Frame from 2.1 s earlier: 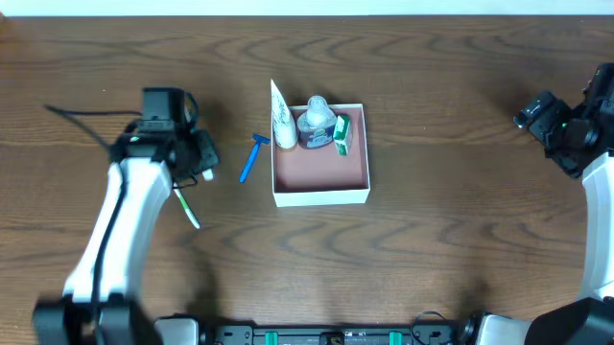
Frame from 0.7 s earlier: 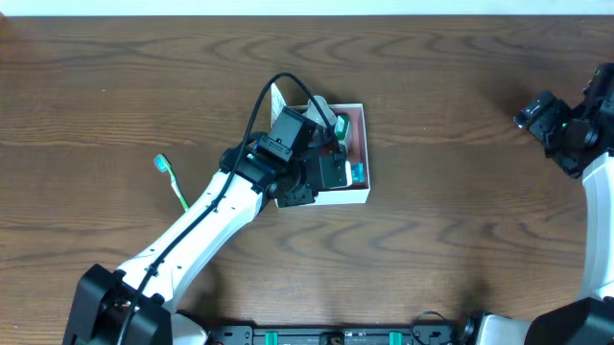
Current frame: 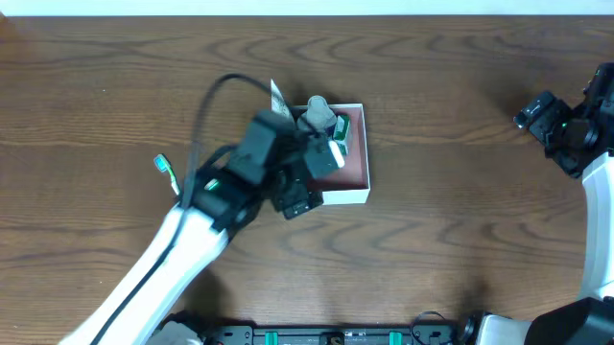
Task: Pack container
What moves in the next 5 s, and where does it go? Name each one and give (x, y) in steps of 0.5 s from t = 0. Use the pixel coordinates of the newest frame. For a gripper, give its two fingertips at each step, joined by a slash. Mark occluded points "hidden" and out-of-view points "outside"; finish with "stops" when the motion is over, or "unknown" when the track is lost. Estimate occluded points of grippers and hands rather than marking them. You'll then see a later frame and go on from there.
green and white toothbrush: (178, 191) (178, 191) (178, 191) (178, 191) (178, 191) (178, 191) (178, 192) (194, 163) (221, 115) (256, 104) (302, 136)
robot's left gripper: (298, 142)/(320, 189) (218, 165)/(268, 183) (157, 187)/(199, 162) (175, 201)/(206, 183) (169, 204)/(195, 189) (177, 204)/(191, 196) (183, 205)/(189, 201) (190, 209)/(191, 208) (190, 135)/(191, 134) (295, 147)/(296, 148) (324, 165)/(324, 166)

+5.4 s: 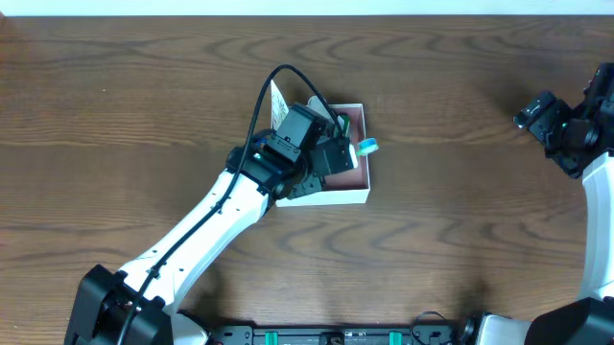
green and white toothbrush: (335, 160) (321, 176) stops
blue disposable razor: (252, 158) (252, 158) (252, 158) (252, 158) (252, 158) (252, 158) (252, 158) (251, 158) (246, 158) (240, 157) (235, 153)
robot's left gripper: (314, 162)/(314, 163) (302, 143)/(311, 172) (294, 134)/(323, 180) (182, 135)/(240, 144) (186, 143)/(234, 140) (207, 144)/(251, 147) (213, 148)/(255, 151) (215, 144)/(257, 147) (218, 152)/(259, 154) (232, 155)/(245, 156) (237, 162)/(238, 162)

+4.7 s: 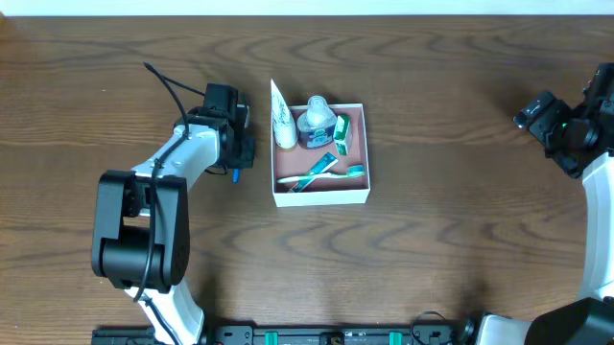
blue disposable razor: (238, 157) (230, 140) (250, 113) hidden hidden hidden hidden (313, 189) stops
robot's left gripper: (237, 155)/(240, 155) (233, 156)/(235, 156) (229, 108)/(231, 109) (320, 156)/(321, 158) (320, 163)/(320, 166) (323, 145)/(327, 181) (324, 171)/(341, 230) (191, 177)/(246, 213) (172, 191)/(235, 212) (162, 217)/(225, 218) (132, 211)/(184, 191)

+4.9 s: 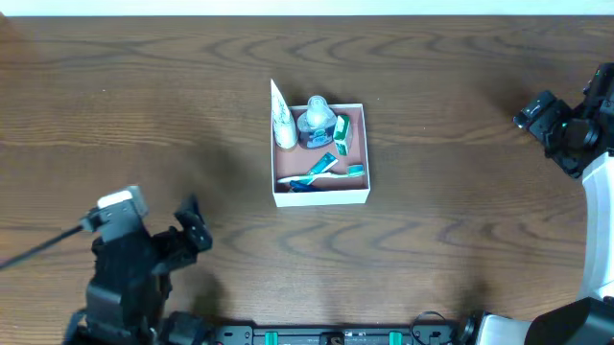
robot's left gripper: (136, 213)/(191, 195) (141, 187)/(186, 171) (149, 185)/(192, 177) (163, 193)/(205, 184) (167, 199)/(211, 190) stops
robot's right gripper: (525, 114)/(562, 151) (525, 114)/(561, 151) (525, 114)/(561, 151) (525, 114)/(561, 151) (525, 114)/(561, 151) (525, 114)/(561, 151) (525, 114)/(561, 151) (510, 109)/(549, 144) (408, 123)/(459, 134) (443, 142)/(495, 143) (442, 182)/(496, 174)

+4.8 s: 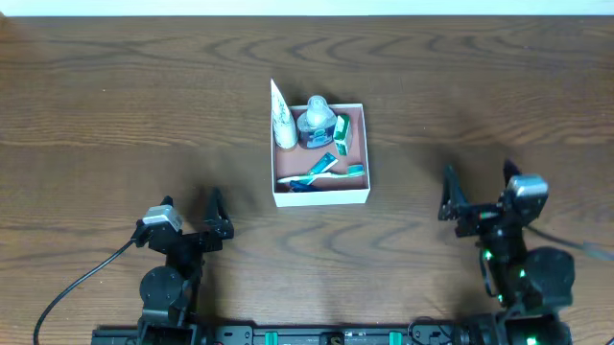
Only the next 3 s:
robot's right gripper: (448, 169)/(503, 164) (434, 192)/(485, 182) (431, 199)/(482, 189) (435, 198)/(487, 188) stops

